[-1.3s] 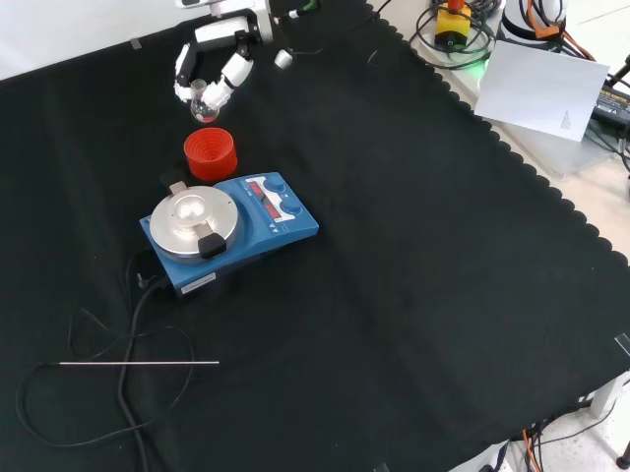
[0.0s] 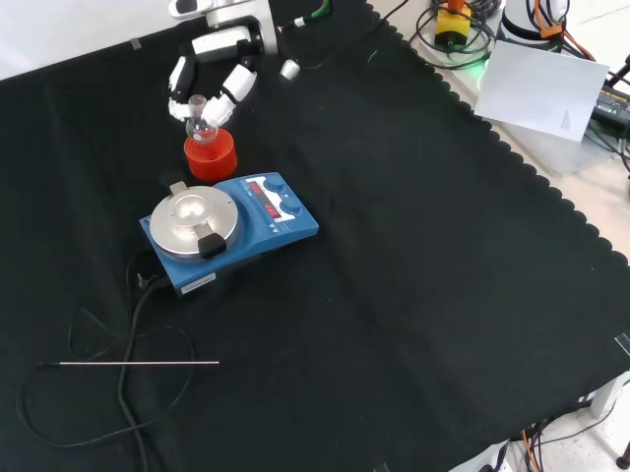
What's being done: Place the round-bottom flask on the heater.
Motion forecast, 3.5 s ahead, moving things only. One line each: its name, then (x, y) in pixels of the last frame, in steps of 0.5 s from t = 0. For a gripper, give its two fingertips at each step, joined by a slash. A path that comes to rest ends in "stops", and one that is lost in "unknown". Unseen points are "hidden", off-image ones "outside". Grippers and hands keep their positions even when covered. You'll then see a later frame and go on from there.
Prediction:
glass round-bottom flask: (201, 122) (195, 153) (189, 184) (187, 201) stops
white robot gripper: (183, 113)/(209, 119) (177, 144)/(203, 148) (171, 175)/(197, 177) (170, 193)/(194, 195) (170, 198)/(193, 200) (171, 196)/(193, 198) (171, 192)/(194, 194) (172, 188)/(194, 190)

